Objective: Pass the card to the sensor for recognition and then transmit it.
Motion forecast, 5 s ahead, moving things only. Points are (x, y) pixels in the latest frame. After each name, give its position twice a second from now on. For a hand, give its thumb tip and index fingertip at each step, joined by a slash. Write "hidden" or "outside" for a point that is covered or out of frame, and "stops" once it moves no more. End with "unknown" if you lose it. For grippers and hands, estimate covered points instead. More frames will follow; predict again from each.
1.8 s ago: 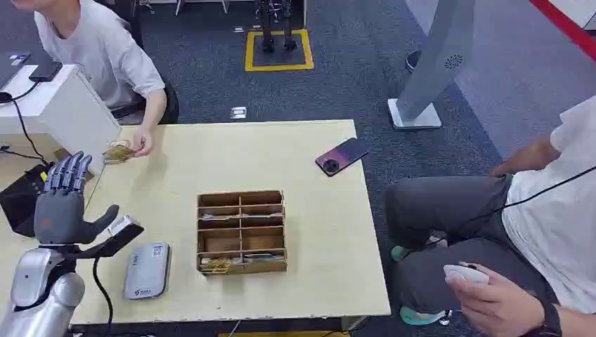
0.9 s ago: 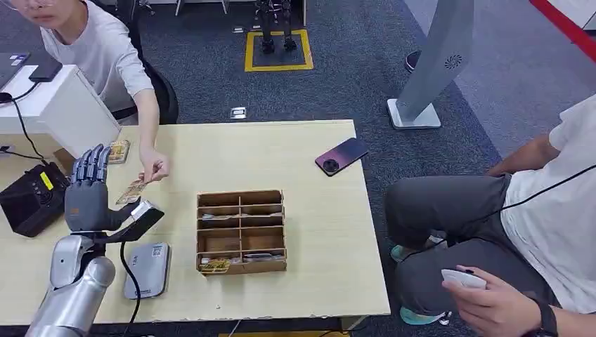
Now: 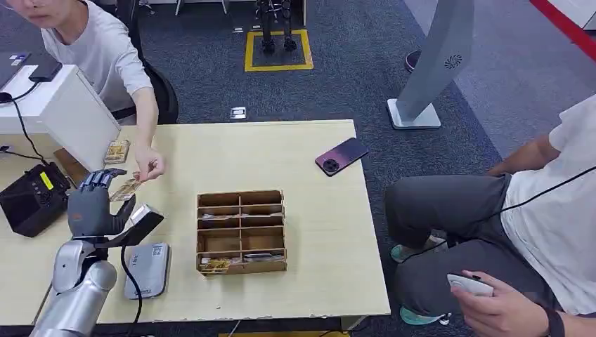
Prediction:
yellow printed card: (126, 189) (128, 184) (138, 185) (136, 202) (142, 222) (146, 232) (147, 234) (146, 235) (143, 239) (143, 243) (144, 245)
white computer mouse: (471, 286) (482, 285) (535, 310) (557, 328) (559, 329) hidden hidden hidden hidden hidden hidden
left robot hand: (133, 195)/(126, 172) (126, 188)/(127, 181) (134, 189)/(133, 179) (133, 206)/(131, 194) (139, 225)/(137, 214) (144, 235)/(142, 224) (144, 237)/(143, 226) (143, 238)/(141, 227) (140, 241)/(138, 230) (140, 245)/(137, 234) (142, 247)/(139, 236)
human hand on the left: (142, 179)/(139, 180) (141, 180)/(141, 188) (137, 178)/(131, 180) (130, 181)/(128, 187) (126, 184)/(125, 190) (125, 184)/(125, 190) (117, 149)/(114, 151) (91, 78)/(80, 75) (64, 13)/(43, 8) stops
human hand on the right: (467, 272)/(453, 290) (476, 271)/(462, 286) (534, 292)/(507, 314) (565, 317)/(538, 332) (568, 325)/(549, 336) outside outside outside outside outside outside

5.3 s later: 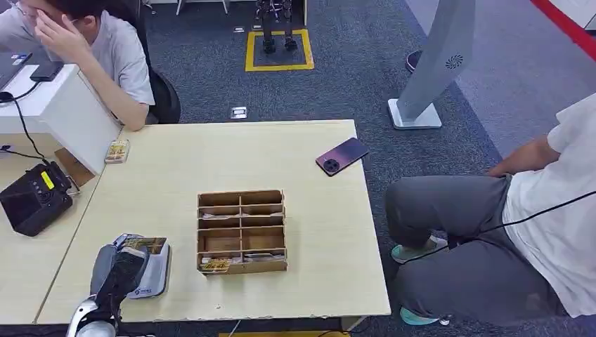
yellow printed card: (145, 246) (144, 246) (134, 249) (133, 249) (136, 249) (135, 250) (134, 254) (134, 257) (134, 263) stops
left robot hand: (143, 249)/(140, 237) (142, 249)/(138, 237) (133, 251)/(127, 241) (131, 252)/(126, 241) (134, 252)/(128, 241) (133, 253)/(128, 242) (133, 256)/(128, 245) (132, 260)/(128, 249) (132, 266)/(129, 254) stops
human hand on the left: (64, 17)/(39, 12) (61, 17)/(33, 13) (72, 15)/(39, 15) (78, 13)/(36, 15) (87, 12)/(33, 15) (82, 11)/(33, 19) (71, 12)/(36, 14) (71, 32)/(54, 33) (89, 77)/(83, 82) (75, 29)/(68, 33) (118, 96)/(118, 101)

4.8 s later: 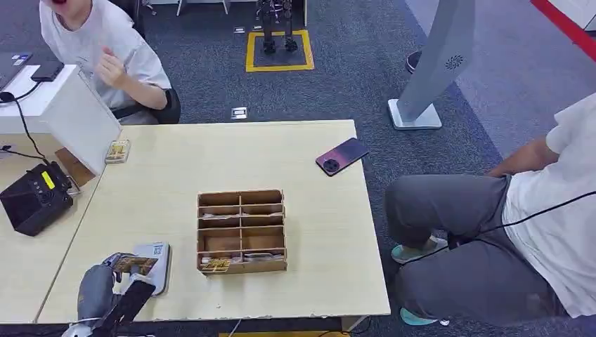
yellow printed card: (136, 265) (139, 260) (143, 257) (142, 256) (120, 230) (57, 142) (79, 129) (96, 125) (104, 132) (109, 142) (115, 152)
white computer mouse: hidden hidden hidden hidden (587, 303) (471, 265) (451, 255) (457, 264) (492, 260) (532, 239) (572, 218)
left robot hand: (135, 268)/(131, 256) (137, 263)/(132, 252) (142, 261)/(137, 250) (141, 260)/(136, 249) (120, 234)/(115, 223) (57, 144)/(44, 135) (77, 132)/(73, 122) (93, 129)/(92, 114) (138, 150)/(136, 122) (204, 182)/(201, 139) (270, 214)/(266, 155)
human hand on the left: (105, 49)/(101, 55) (137, 166)/(144, 171) (145, 173)/(159, 184) (147, 172)/(160, 184) (147, 170)/(159, 182) (151, 163)/(166, 178) (114, 132)/(115, 141) (107, 119)/(100, 128) (113, 124)/(108, 135) (114, 133)/(115, 145) (115, 142)/(121, 155)
human hand on the right: outside outside outside outside (587, 310)/(564, 304) (489, 263)/(452, 265) (466, 251)/(428, 254) (471, 256)/(434, 264) (505, 250)/(468, 259) (547, 229)/(510, 235) (589, 209)/(552, 210)

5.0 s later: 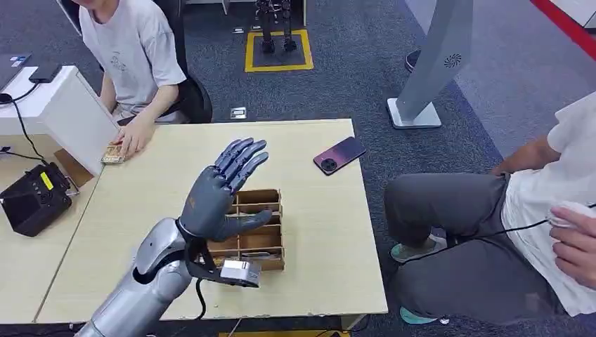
white computer mouse: (572, 218) (540, 252) (535, 258) hidden hidden hidden (592, 276) (589, 268) (583, 256) (574, 249) (564, 250)
left robot hand: (270, 214)/(266, 155) (267, 212)/(262, 160) (230, 200)/(233, 154) (227, 200)/(226, 152) (223, 199)/(220, 150) (209, 206)/(206, 157) (195, 216)/(195, 167) (186, 227)/(191, 176) (190, 231)/(196, 179) (203, 233)/(212, 181) (215, 231)/(224, 179)
human hand on the left: (115, 142)/(121, 155) (110, 142)/(107, 156) (104, 150)/(106, 165) (103, 151)/(105, 164) (102, 152)/(103, 164) (102, 152)/(104, 164) (106, 150)/(105, 164) (112, 143)/(107, 160) (113, 138)/(107, 154) stops
human hand on the right: (589, 209)/(552, 210) (560, 255)/(520, 249) (555, 258)/(515, 255) (575, 262)/(552, 269) (595, 265)/(590, 282) (595, 267)/(583, 277) (595, 267)/(578, 273) (595, 261)/(571, 264) (593, 250)/(559, 249) (588, 246)/(550, 239) (582, 248)/(539, 238)

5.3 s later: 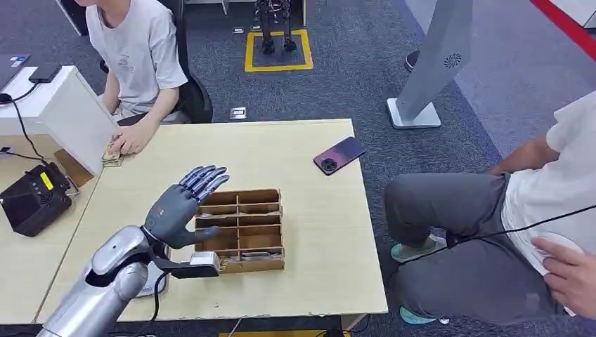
yellow printed card: (217, 216) (217, 216) (217, 216) (217, 216) (217, 216) (215, 215) (214, 213) (213, 213) (212, 213) (213, 209) (206, 190)
white computer mouse: (559, 251) (555, 252) (554, 253) (554, 254) (553, 254) (555, 255) (557, 256) (573, 255) hidden (594, 246) (593, 248)
left robot hand: (218, 229)/(228, 177) (221, 231)/(231, 180) (219, 231)/(230, 180) (218, 231)/(230, 180) (216, 232)/(229, 181) (215, 223)/(225, 192) (214, 215)/(221, 203) (214, 213)/(219, 205) (214, 213)/(219, 205) (211, 207)/(216, 199) (202, 185)/(206, 177)
human hand on the left: (114, 137)/(109, 152) (112, 137)/(115, 154) (112, 138)/(115, 154) (112, 139)/(115, 154) (112, 140)/(116, 154) (113, 140)/(118, 155) (113, 141)/(120, 156) (116, 141)/(120, 155) (118, 141)/(119, 154) (116, 137)/(120, 154) (124, 124)/(130, 143)
human hand on the right: (577, 250)/(533, 241) (575, 251)/(530, 243) (574, 252)/(529, 244) (573, 253)/(528, 245) (573, 254)/(527, 246) (575, 255)/(530, 248) (577, 255)/(533, 250) (589, 254)/(550, 250) (594, 238)/(585, 244) (595, 240)/(588, 247) (595, 243)/(584, 251)

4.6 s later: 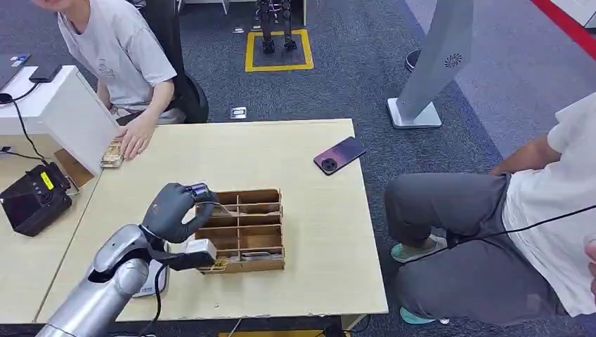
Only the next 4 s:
yellow printed card: (213, 209) (204, 185) (197, 167) (189, 150) (182, 133) (170, 127) (164, 131) (153, 148) (131, 159)
white computer mouse: (594, 246) (593, 249) (545, 263) (529, 276) (515, 289) (510, 296) (523, 322) hidden hidden
left robot hand: (210, 206)/(215, 197) (199, 180)/(204, 171) (192, 162)/(198, 154) (186, 147)/(191, 139) (180, 133)/(184, 124) (167, 125)/(169, 117) (166, 133)/(161, 107) (159, 150)/(139, 101) (71, 203)/(42, 175)
human hand on the left: (116, 136)/(121, 155) (126, 121)/(132, 140) (148, 121)/(150, 134) (163, 122)/(165, 134) (178, 123)/(181, 135) (179, 127)/(176, 137) (177, 130)/(172, 139) (154, 147)/(162, 157) (131, 146)/(137, 161)
human hand on the right: (595, 241)/(587, 249) (595, 244)/(583, 251) (568, 265)/(524, 265) (542, 271)/(507, 279) (516, 276)/(494, 292) (504, 278)/(492, 301) (511, 302)/(505, 327) outside outside

